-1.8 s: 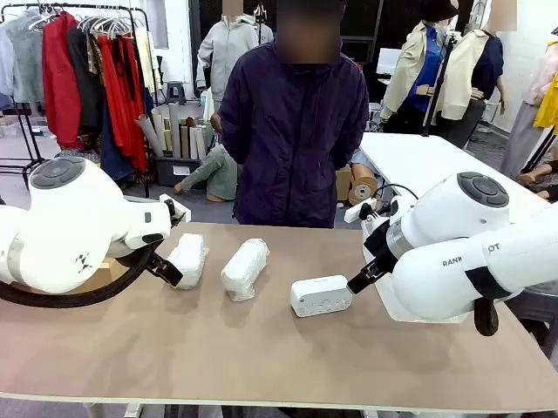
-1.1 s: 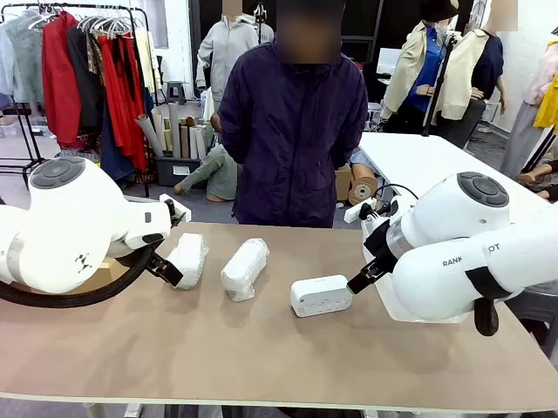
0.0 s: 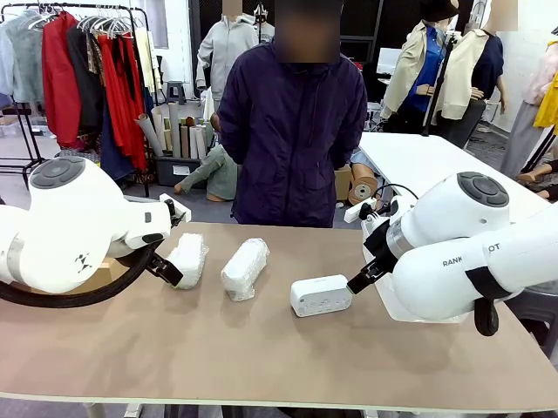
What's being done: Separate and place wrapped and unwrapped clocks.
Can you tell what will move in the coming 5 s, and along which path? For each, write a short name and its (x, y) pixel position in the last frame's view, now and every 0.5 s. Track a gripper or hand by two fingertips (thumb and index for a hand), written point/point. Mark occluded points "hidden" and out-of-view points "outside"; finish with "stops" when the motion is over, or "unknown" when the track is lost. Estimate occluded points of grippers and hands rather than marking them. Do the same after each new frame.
hand on the left: outside outside outside outside (224, 222)/(221, 229) (222, 226)/(218, 234) (223, 226)/(220, 234) (224, 226)/(220, 234) (223, 228)/(219, 236) (216, 227)/(213, 235) (208, 227)/(204, 235)
hand on the right: outside outside outside outside (333, 232)/(337, 240) (331, 235)/(335, 243) (330, 235)/(334, 243) (330, 235)/(334, 243) (330, 236)/(333, 244) (329, 231)/(333, 237) (322, 207)/(331, 211)
robot's left gripper: (176, 284)/(147, 265) (178, 289)/(152, 268) (162, 257)/(149, 233) (147, 221)/(153, 195) (138, 211)/(147, 188) (139, 214)/(149, 190) (129, 197)/(140, 176) (124, 186)/(135, 168) stops
robot's right gripper: (377, 271)/(350, 290) (364, 273)/(338, 295) (359, 249)/(344, 274) (360, 204)/(360, 232) (359, 188)/(362, 215) (359, 196)/(365, 224) (372, 191)/(382, 211) (385, 183)/(396, 200) stops

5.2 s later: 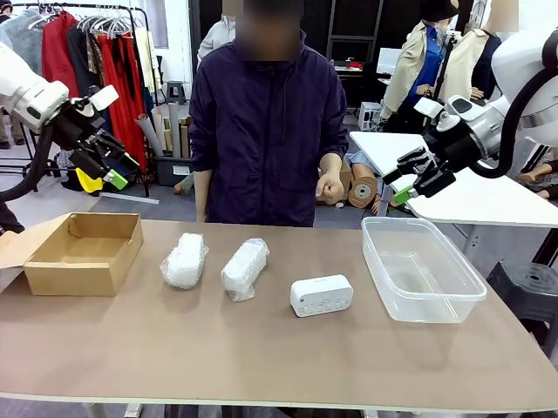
hand on the right: (317, 194)/(330, 197) (308, 219)/(326, 240) (307, 219)/(324, 243) (306, 212)/(322, 237) stops
robot's right gripper: (385, 183)/(395, 200) (385, 183)/(395, 200) (385, 183)/(395, 200) (385, 183)/(395, 200) (385, 183)/(395, 200) (373, 185)/(384, 201) (337, 203)/(344, 224) (333, 219)/(340, 244) (328, 241)/(336, 266) (328, 242)/(336, 267) (319, 257)/(330, 281)

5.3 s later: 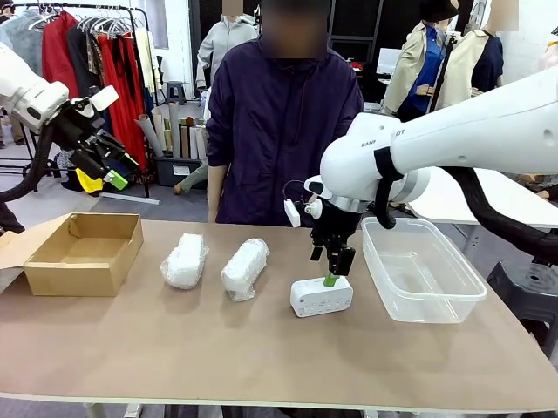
white unwrapped clock: (322, 296) (322, 296) (322, 296) (323, 297) (323, 299) (326, 276) (337, 242) (349, 209) (354, 194) (356, 185) (356, 186)
hand on the left: (216, 226)/(213, 234) (217, 226)/(214, 234) (218, 226)/(214, 233) (218, 226)/(214, 233) (217, 226)/(214, 234) (216, 227)/(213, 235) (214, 227)/(211, 235) (212, 225)/(209, 233) (214, 215)/(211, 222) (214, 208)/(213, 215) outside
hand on the right: (310, 211)/(322, 239) outside outside (308, 212)/(321, 239) (308, 211)/(321, 239) outside outside (315, 221)/(319, 230) outside outside outside
robot's right gripper: (314, 262)/(326, 287) (312, 273)/(323, 299) (314, 285)/(325, 310) (318, 293)/(326, 312) (318, 295)/(325, 309) (319, 276)/(327, 290) (333, 240)/(338, 253) (345, 205)/(349, 218) (350, 181)/(354, 195) stops

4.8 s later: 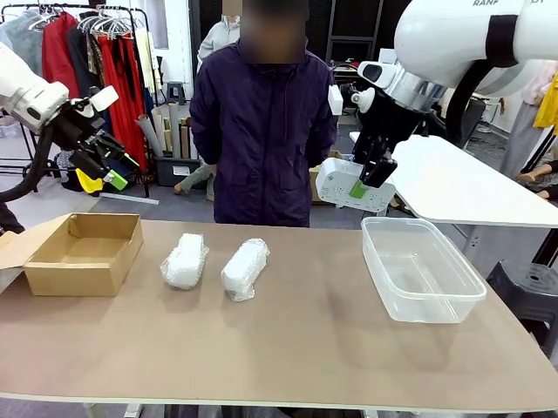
white unwrapped clock: (356, 185) (357, 186) (388, 193) (405, 222) (411, 230) (410, 238) (412, 255) (418, 270) (419, 274) stops
robot's right gripper: (350, 183)/(353, 197) (350, 183)/(354, 197) (387, 192)/(378, 199) (409, 223)/(391, 221) (415, 233)/(396, 231) (413, 237)/(395, 235) (415, 256)/(397, 255) (424, 268)/(405, 268) (425, 274)/(406, 274) (423, 277)/(405, 276) (431, 273)/(401, 271)

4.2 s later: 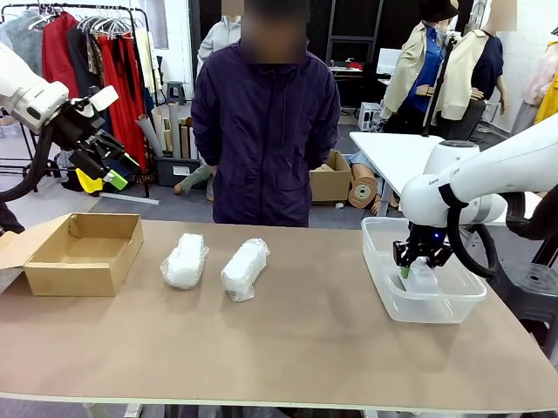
robot's right gripper: (424, 276)/(406, 275) (425, 277)/(404, 276) (436, 267)/(401, 266) (442, 249)/(408, 247) (441, 252)/(407, 250) (441, 251)/(406, 250) (431, 218)/(404, 228) (396, 175)/(389, 194) (401, 163)/(410, 178) (401, 159)/(413, 172) (401, 159)/(413, 172)

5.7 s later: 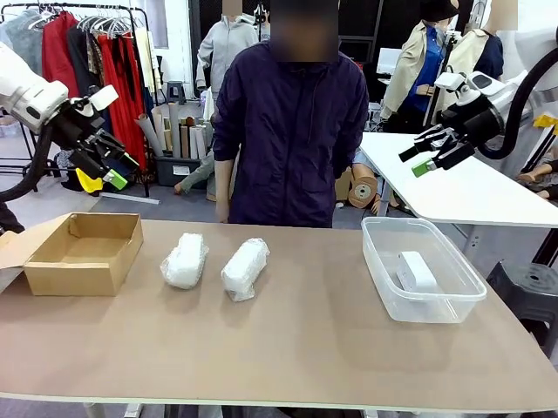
hand on the left: (227, 221)/(221, 228) (223, 213)/(212, 218) (220, 205)/(202, 208) (222, 205)/(200, 212) (225, 208)/(200, 219) (221, 212)/(198, 223) (220, 210)/(196, 220) (223, 209)/(201, 218) (225, 208)/(204, 217) stops
robot's left gripper: (124, 185)/(136, 168) (124, 185)/(136, 168) (124, 185)/(136, 168) (124, 185)/(136, 168) (124, 185)/(136, 168) (124, 185)/(136, 168) (122, 188)/(132, 170) (123, 181)/(117, 163) (154, 199)/(138, 182) (156, 200)/(140, 183) (165, 215)/(135, 203)

